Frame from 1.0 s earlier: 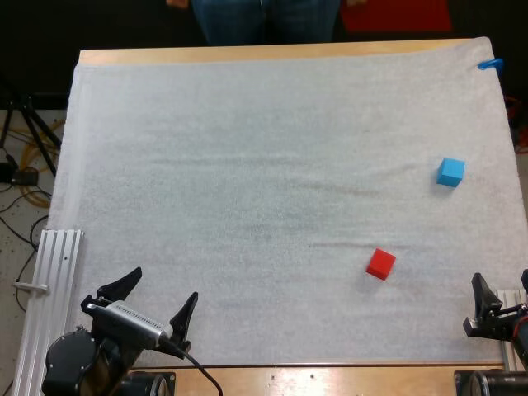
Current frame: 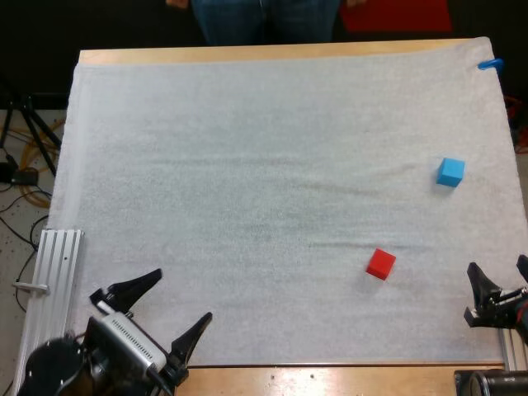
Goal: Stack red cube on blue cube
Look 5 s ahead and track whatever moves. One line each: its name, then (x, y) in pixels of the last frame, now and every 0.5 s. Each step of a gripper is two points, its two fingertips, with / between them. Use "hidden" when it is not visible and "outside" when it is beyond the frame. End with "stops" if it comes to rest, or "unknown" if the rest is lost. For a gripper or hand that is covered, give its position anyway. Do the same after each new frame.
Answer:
red cube: (381, 264) (381, 264) (381, 264) (381, 264) (381, 264) (381, 264) (394, 229) (426, 181) (447, 159) (451, 163) (454, 163)
robot's left gripper: (186, 314)/(174, 279) (221, 323)/(232, 283) (219, 316)/(231, 275) stops
robot's right gripper: (500, 281)/(500, 250) (481, 273)/(464, 238) (425, 250)/(389, 228) (401, 253)/(364, 238) (399, 267)/(363, 253) (392, 271)/(371, 263) (404, 231)/(383, 221) (439, 189)/(422, 173) (462, 172)/(450, 154) (458, 175)/(449, 156) (458, 176)/(450, 157)

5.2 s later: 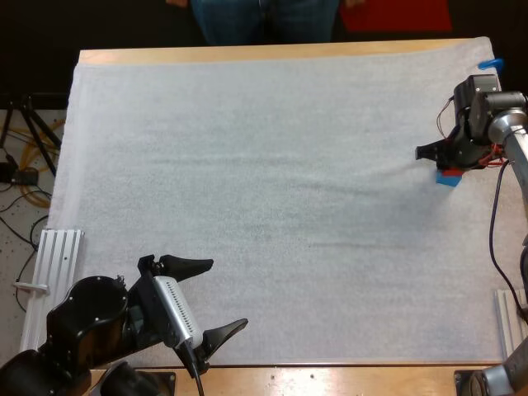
robot's left gripper: (218, 314)/(229, 271) (218, 314)/(229, 271) (218, 314)/(229, 271) (215, 308)/(223, 263) (156, 229)/(143, 182) (124, 242)/(100, 202) (136, 315)/(114, 291) (138, 340)/(123, 308) (138, 303)/(119, 271) (149, 303)/(134, 267) (149, 303)/(134, 267)
robot's right gripper: (458, 175)/(451, 156) (462, 176)/(452, 150) (462, 165)/(452, 133) (497, 156)/(490, 116) (520, 184)/(516, 143) outside outside outside (523, 286)/(525, 263) (506, 291)/(507, 265) (506, 290)/(507, 264)

